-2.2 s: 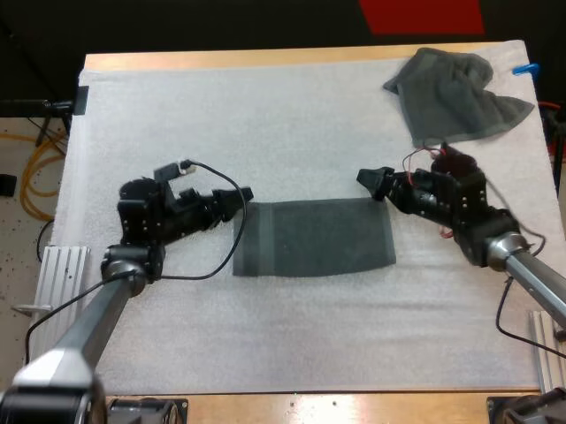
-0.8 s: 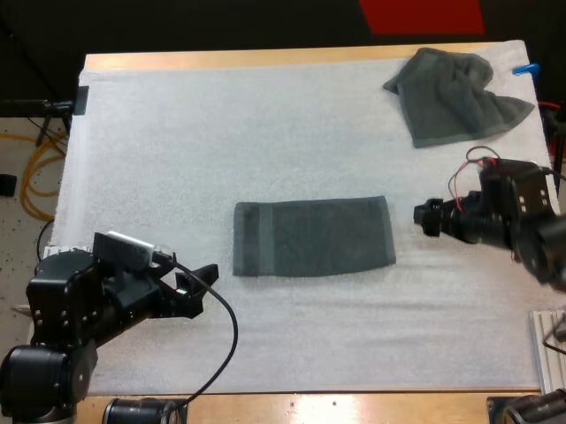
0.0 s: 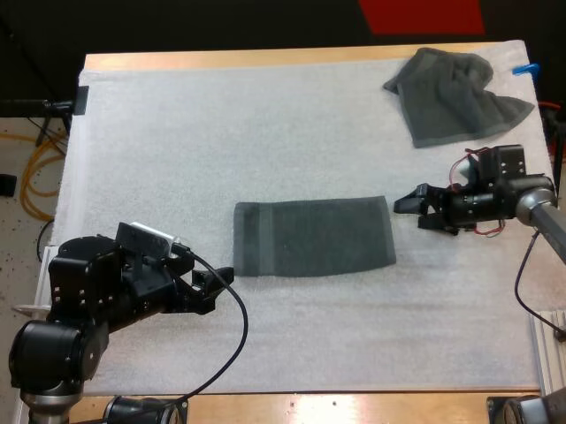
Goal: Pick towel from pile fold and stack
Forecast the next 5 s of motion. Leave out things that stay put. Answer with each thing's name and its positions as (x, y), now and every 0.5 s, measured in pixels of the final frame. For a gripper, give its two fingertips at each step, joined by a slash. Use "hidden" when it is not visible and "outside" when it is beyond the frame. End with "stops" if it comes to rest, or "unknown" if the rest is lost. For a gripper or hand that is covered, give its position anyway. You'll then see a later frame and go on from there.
dark gray towel: (314, 238) (314, 238) (315, 238) (316, 238) (326, 238) (389, 234) (363, 237) (357, 238) (350, 239) stops
robot's right gripper: (402, 210)/(425, 214) (373, 221)/(395, 223) (365, 226)/(387, 229) (362, 232)/(381, 233) (389, 233)/(390, 233) (454, 223)/(455, 222) (394, 223)/(395, 223) (346, 236)/(346, 236) (325, 237)/(340, 234) (303, 245)/(329, 238) (290, 268)/(315, 259)

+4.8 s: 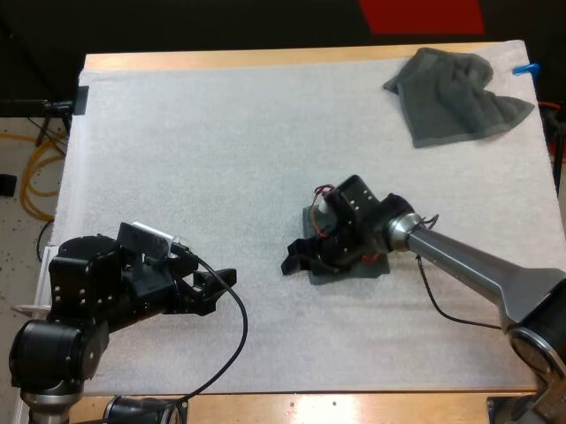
dark gray towel: (346, 239) (346, 239) (346, 239) (346, 239) (346, 239) (346, 239) (346, 239) (348, 239) (350, 238) (334, 237) (239, 237)
robot's left gripper: (200, 263)/(233, 270) (200, 263)/(233, 270) (210, 255)/(241, 260) (217, 242)/(248, 243) (282, 232)/(313, 228) (301, 245)/(329, 235) (304, 249)/(330, 235) (323, 259)/(351, 246) (339, 256)/(366, 242) (347, 251)/(350, 250) (229, 242)/(233, 242)
robot's right gripper: (291, 267)/(316, 258) (290, 252)/(314, 237) (339, 243)/(369, 215) (413, 262)/(454, 236) (419, 256)/(462, 232) stops

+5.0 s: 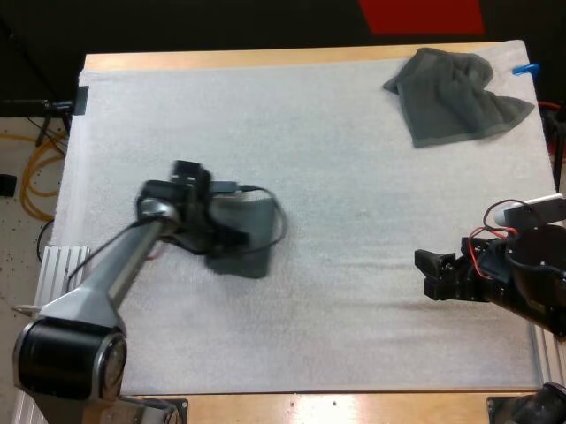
dark gray towel: (239, 237) (158, 235) (144, 233) (136, 235) stops
robot's left gripper: (229, 242)/(233, 242) (141, 235)/(145, 234) (119, 232)/(130, 232) (85, 218)/(119, 216) (116, 236)/(146, 231) (96, 180)/(130, 173) (119, 179)/(156, 180) (108, 190)/(149, 194) (97, 242)/(143, 252) (73, 354)/(122, 366) (91, 368)/(135, 376)
robot's right gripper: (417, 259)/(460, 234) (404, 262)/(442, 235) (402, 260)/(440, 232) (401, 259)/(440, 231) (401, 259)/(439, 231) (392, 244)/(430, 218) (430, 177)/(473, 160) (522, 193)/outside (562, 260)/outside outside (557, 342)/outside

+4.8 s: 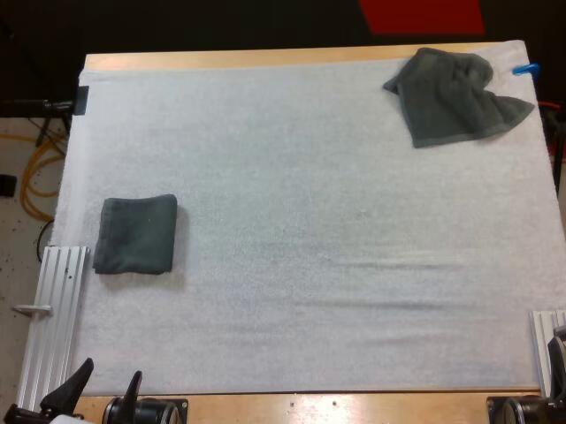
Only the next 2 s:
robot's left gripper: (87, 373)/(131, 383) (92, 327)/(137, 334) (122, 303)/(161, 310) (129, 303)/(167, 308) (129, 303)/(167, 308)
robot's right gripper: (554, 347)/outside (548, 322)/outside (519, 302)/outside (510, 301)/(563, 291) (506, 303)/(558, 290)

